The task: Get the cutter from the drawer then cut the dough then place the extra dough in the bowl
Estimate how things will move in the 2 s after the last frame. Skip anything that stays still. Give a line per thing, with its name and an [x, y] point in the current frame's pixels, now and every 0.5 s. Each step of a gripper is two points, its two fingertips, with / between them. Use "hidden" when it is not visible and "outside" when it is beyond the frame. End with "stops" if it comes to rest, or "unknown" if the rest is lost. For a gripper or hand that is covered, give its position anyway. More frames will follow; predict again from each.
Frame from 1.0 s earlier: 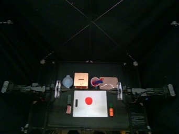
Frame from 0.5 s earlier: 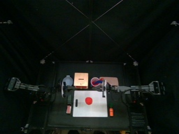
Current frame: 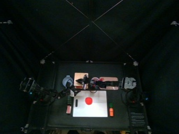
wooden drawer with red front: [81, 82] [81, 82] [81, 82] [81, 84] [81, 87]
robot's left gripper: [80, 90]/[80, 90] [80, 90]/[82, 90] [80, 88]/[82, 86] [81, 88]/[83, 86] [80, 94]/[82, 93]

